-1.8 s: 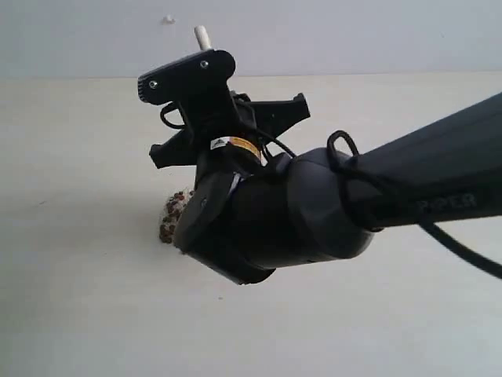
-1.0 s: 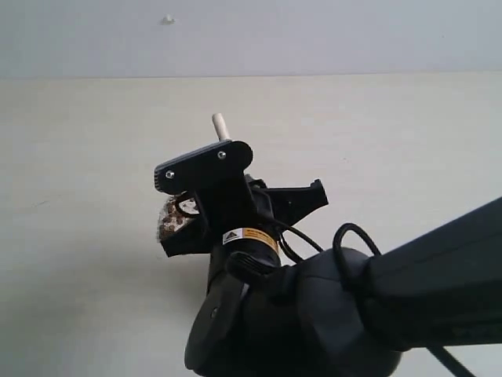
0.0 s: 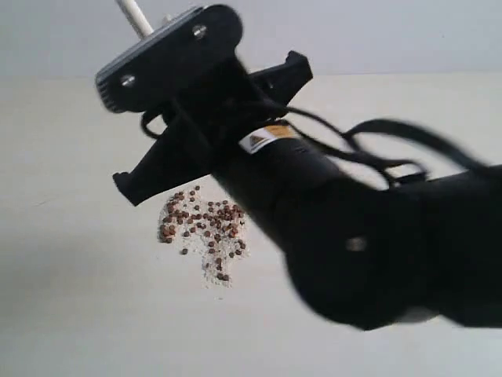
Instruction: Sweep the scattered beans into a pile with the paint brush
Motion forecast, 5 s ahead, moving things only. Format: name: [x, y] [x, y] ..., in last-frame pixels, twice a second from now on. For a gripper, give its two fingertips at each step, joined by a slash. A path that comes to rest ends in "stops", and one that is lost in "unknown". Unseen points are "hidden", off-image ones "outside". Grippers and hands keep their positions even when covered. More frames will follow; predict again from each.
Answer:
white paint brush: [208, 110] [245, 88] [210, 214] [196, 236] [195, 226] [202, 197] [162, 147] [141, 159] [154, 176] [182, 179] [151, 145]
robot's right gripper: [171, 89]/[183, 81] [194, 53]/[201, 39] [179, 199]/[181, 189] [160, 236]/[163, 227] [150, 222]/[153, 213] [179, 181]/[182, 174] [164, 100]/[170, 95] [137, 123]/[148, 122] [143, 141]/[153, 141] [190, 143]/[199, 143] [150, 114]/[161, 114]

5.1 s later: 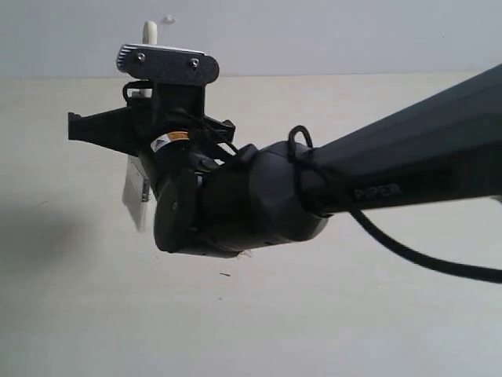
white paint brush: [141, 137] [144, 149] [131, 138] [119, 126] [146, 147] [199, 101] [198, 134] [197, 150] [195, 148] [189, 146] [182, 157]
robot's right gripper: [138, 101]/[149, 102] [137, 112]/[147, 113] [184, 120]/[193, 120] [87, 73]/[96, 66] [107, 139]/[109, 129] [172, 91]/[173, 82] [173, 127]/[174, 118] [173, 150]/[173, 143] [173, 148]/[173, 141] [157, 135]/[157, 126] [153, 168]/[152, 159]

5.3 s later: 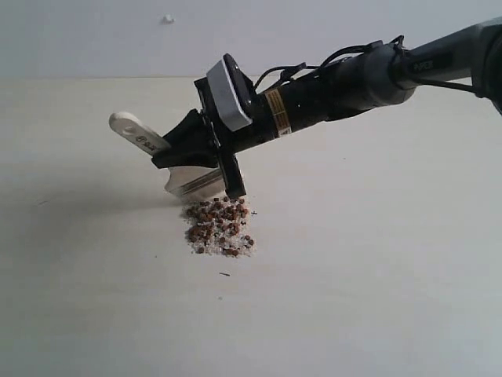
white paint brush: [177, 163] [180, 150] [196, 136] [204, 151] [203, 132] [206, 136] [214, 190] [223, 245] [232, 238] [222, 225] [212, 181]
robot's right gripper: [153, 163]/[152, 154] [149, 127]/[149, 118] [176, 130]/[176, 122] [179, 149]/[180, 143] [178, 140]/[179, 134] [185, 125]/[185, 117] [209, 175]/[207, 166] [203, 248]/[200, 237] [206, 243]/[203, 232] [194, 225]/[193, 214] [187, 183]/[185, 171]

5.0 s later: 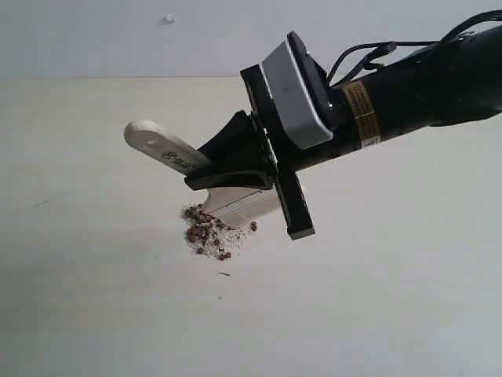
white paint brush: [212, 181] [205, 205] [201, 124] [306, 50] [363, 78] [342, 145] [320, 213] [325, 236] [337, 235] [342, 239] [344, 240]
robot's right gripper: [187, 183]/[185, 171] [180, 214]/[179, 204] [169, 160]/[169, 149] outside [367, 88]/[377, 88] [331, 185]/[340, 186] [290, 200]/[298, 202] [299, 197]/[306, 199] [308, 195]/[334, 197] [307, 150]/[335, 152] [386, 77]/[386, 77]

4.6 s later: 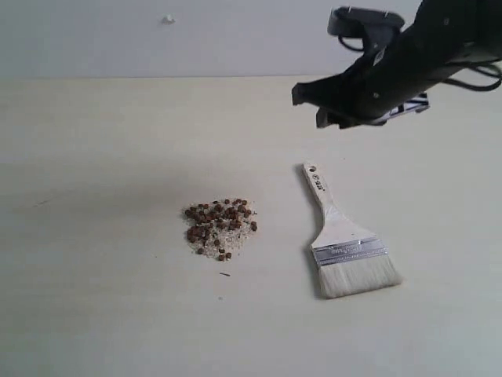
robot's right gripper: [315, 123]/[338, 124] [407, 88]/[407, 88] [476, 73]/[477, 73] outside outside outside outside stops

